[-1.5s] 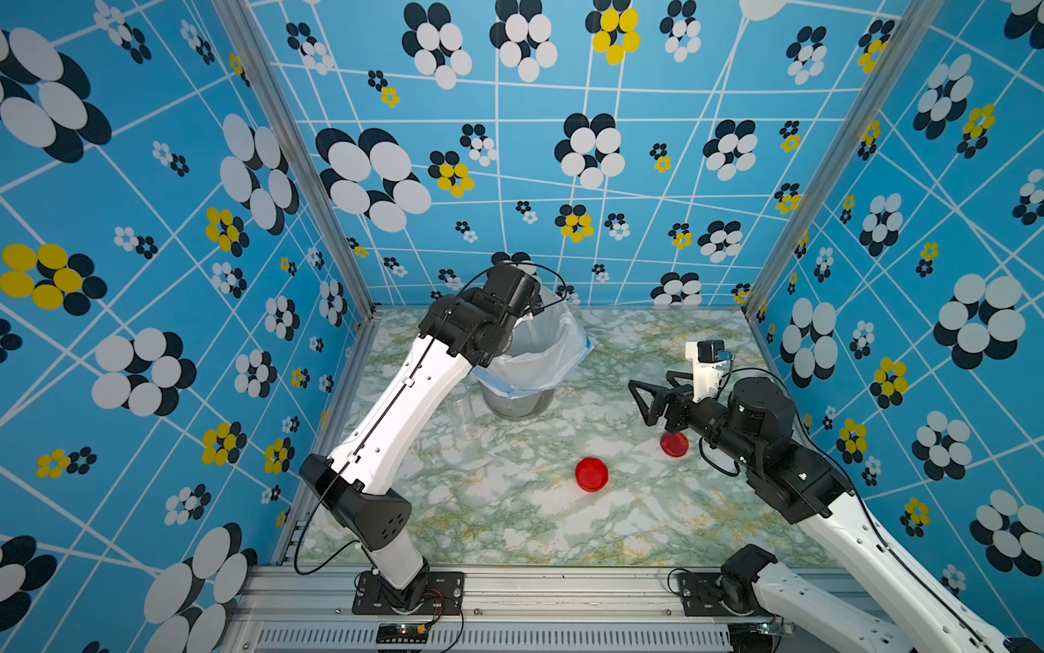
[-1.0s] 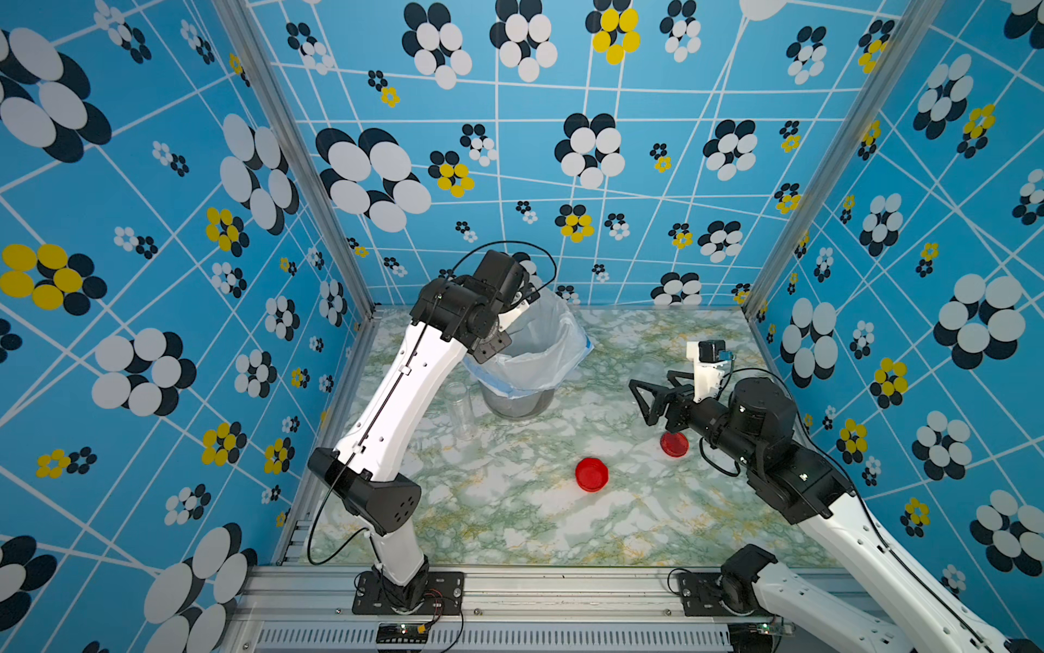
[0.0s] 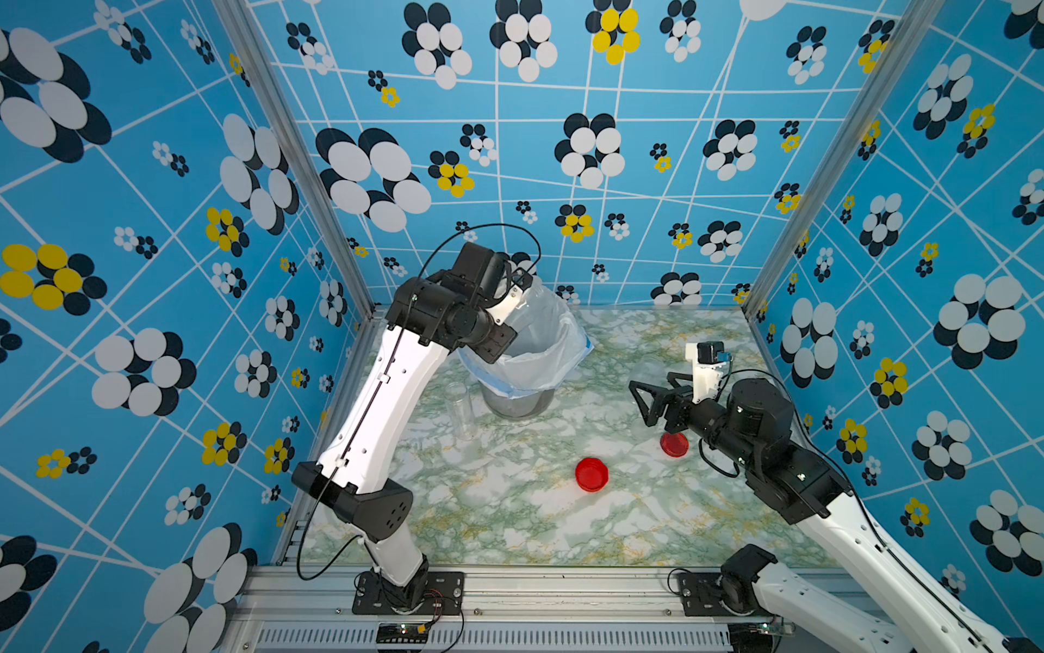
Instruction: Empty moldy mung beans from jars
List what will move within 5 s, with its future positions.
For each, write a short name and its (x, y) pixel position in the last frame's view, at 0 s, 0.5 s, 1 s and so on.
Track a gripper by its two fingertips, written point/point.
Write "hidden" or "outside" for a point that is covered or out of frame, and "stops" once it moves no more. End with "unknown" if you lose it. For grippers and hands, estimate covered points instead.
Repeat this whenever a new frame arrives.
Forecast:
clear plastic jar: (519, 302) (517, 284) (542, 310) (612, 385) (641, 377) (657, 379) (655, 390) (626, 411) (615, 420) stops
robot's left gripper: (482, 325)/(505, 345) (503, 315)/(528, 324) (530, 335)/(552, 348) (587, 391)/(604, 418) (623, 383)/(641, 411) (620, 379)/(644, 417) (547, 399)/(585, 441) (494, 411)/(538, 445) (462, 411)/(507, 433) (431, 403)/(479, 412) (389, 415)/(433, 409)
robot's right gripper: (631, 384)/(667, 376) (632, 384)/(668, 376) (633, 386)/(668, 376) (646, 382)/(665, 369) (634, 380)/(649, 371) (636, 377)/(648, 370) (628, 387)/(655, 378) (615, 416)/(642, 408) (597, 415)/(630, 403) (625, 400)/(665, 389) (689, 407)/(731, 414)

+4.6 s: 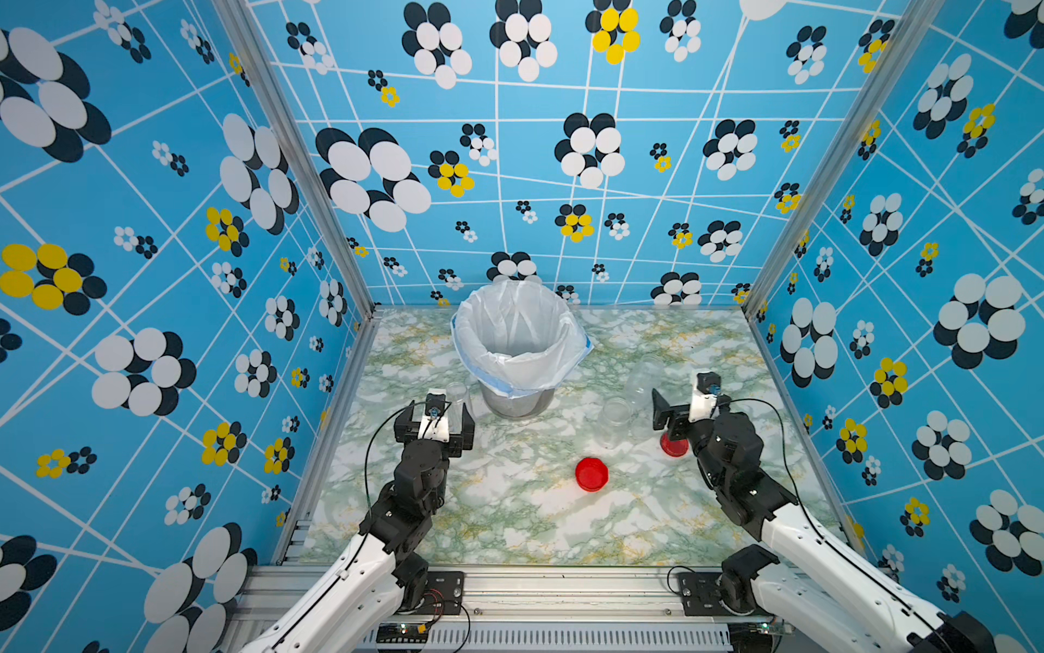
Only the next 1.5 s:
robot's left gripper: (416, 402)/(465, 406) (394, 415)/(436, 409) (417, 390)/(458, 389) (417, 394)/(457, 394)
robot's right gripper: (652, 392)/(696, 386) (688, 400)/(728, 407) stops

